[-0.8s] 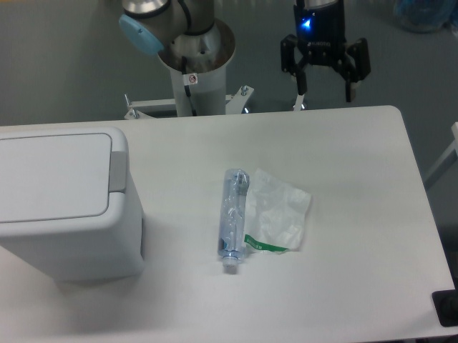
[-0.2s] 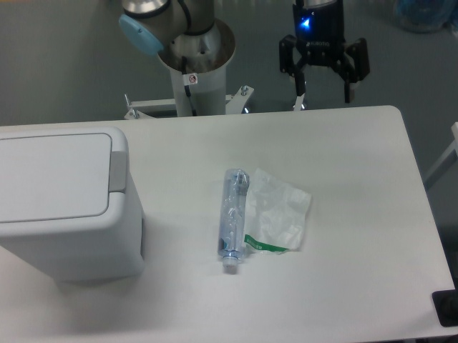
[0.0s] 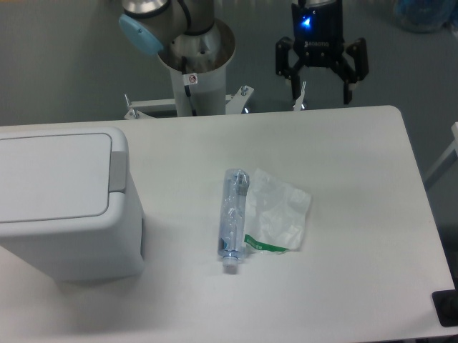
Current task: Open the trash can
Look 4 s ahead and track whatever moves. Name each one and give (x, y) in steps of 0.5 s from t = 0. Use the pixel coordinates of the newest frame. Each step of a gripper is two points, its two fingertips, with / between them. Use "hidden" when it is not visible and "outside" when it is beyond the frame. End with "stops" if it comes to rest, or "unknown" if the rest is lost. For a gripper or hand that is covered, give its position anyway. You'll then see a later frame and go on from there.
gripper: (348, 101)/(300, 97) (316, 115)/(264, 114) (255, 157)/(200, 153) (197, 177)/(143, 170) (183, 178)/(131, 169) (180, 180)/(128, 171) (175, 185)/(123, 175) (177, 189)/(125, 180) (178, 191)/(126, 181)

